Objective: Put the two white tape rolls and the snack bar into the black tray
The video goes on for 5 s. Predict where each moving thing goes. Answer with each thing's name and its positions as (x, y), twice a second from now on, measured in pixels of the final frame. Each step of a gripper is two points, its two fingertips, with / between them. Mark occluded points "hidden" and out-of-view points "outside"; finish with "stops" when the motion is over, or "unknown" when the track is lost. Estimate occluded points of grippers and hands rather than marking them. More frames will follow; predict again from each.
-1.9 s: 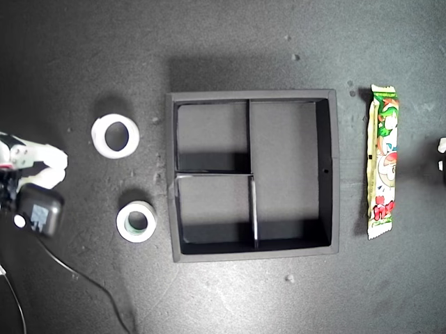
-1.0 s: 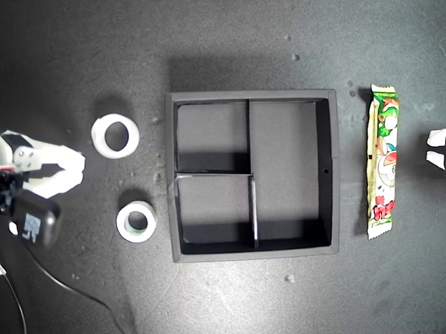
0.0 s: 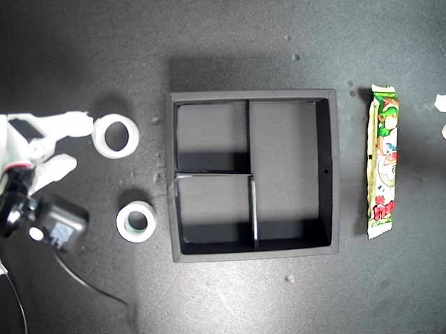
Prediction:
larger white tape roll: (116, 136) (116, 136) (116, 136) (116, 136) (116, 137) (120, 140) (110, 139) (109, 144) (149, 150) (192, 139) (211, 127)
green wrapped snack bar: (383, 161) (383, 161) (383, 161) (383, 161) (383, 162) (383, 165) (381, 158) (386, 153) (378, 148) (341, 161) (306, 177)
left gripper: (91, 125)/(75, 162) (111, 133)/(88, 157) (124, 138)/(97, 153) (125, 138)/(98, 151) (123, 137)/(99, 148) (119, 142)/(104, 150) (108, 142)/(93, 150) (108, 146)/(92, 155) (148, 151)/(132, 159) (190, 140)/(174, 148) (209, 130)/(195, 137)
right gripper: (436, 104)/(443, 132) (412, 118)/(436, 143) (386, 131)/(424, 152) (358, 141)/(402, 161) (361, 147)/(399, 163) (366, 153)/(396, 165) (364, 147)/(393, 158) (367, 143)/(398, 155) (357, 138)/(391, 149) (317, 152)/(353, 160) (282, 169)/(317, 177)

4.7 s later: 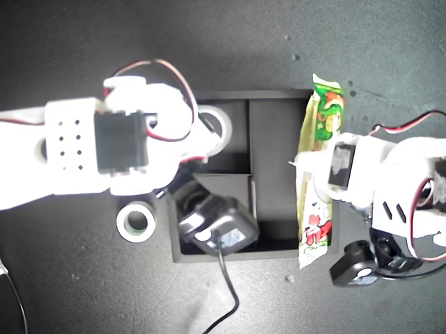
larger white tape roll: (206, 130) (215, 125) (222, 129) (208, 128) stops
green wrapped snack bar: (318, 170) (297, 181) (296, 194) (275, 198) (269, 180) stops
left gripper: (205, 132)/(190, 140) (213, 128)/(198, 135) (220, 131)/(205, 138) (225, 135)/(195, 144) (213, 144)/(177, 162) (105, 154)/(78, 187) (107, 191)/(87, 220) (113, 215)/(97, 241) (127, 221)/(109, 242) (139, 226)/(119, 244) (141, 225)/(124, 244)
right gripper: (294, 164)/(330, 170) (273, 173)/(309, 182) (272, 184)/(308, 193) (266, 178)/(311, 190) (289, 149)/(334, 169) (383, 118)/(406, 134) outside outside outside (434, 146)/(434, 156) (434, 152)/(434, 161)

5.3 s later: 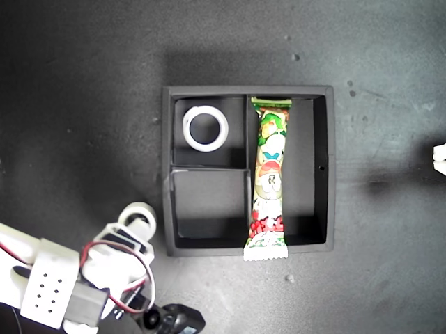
smaller white tape roll: (137, 222) (133, 218) (128, 212) (112, 215) (159, 223) (197, 215) (200, 209) (199, 205) stops
left gripper: (141, 225)/(126, 244) (133, 221)/(124, 236) (127, 214)/(118, 229) (111, 217)/(102, 232) (158, 224)/(146, 239) (195, 217)/(184, 231) (202, 208)/(189, 225) (216, 200)/(192, 228) (151, 174)/(121, 219) (86, 148)/(65, 194) (75, 137)/(62, 179)
right gripper: (434, 155)/(434, 165) (432, 158)/(432, 169) (431, 158)/(431, 169) (433, 157)/(435, 174) stops

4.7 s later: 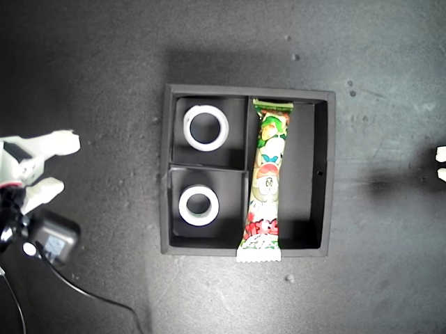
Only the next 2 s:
left gripper: (78, 141)/(62, 184) (73, 135)/(63, 176) (70, 141)/(65, 175) (66, 165)/(63, 183) (68, 160)/(63, 178)

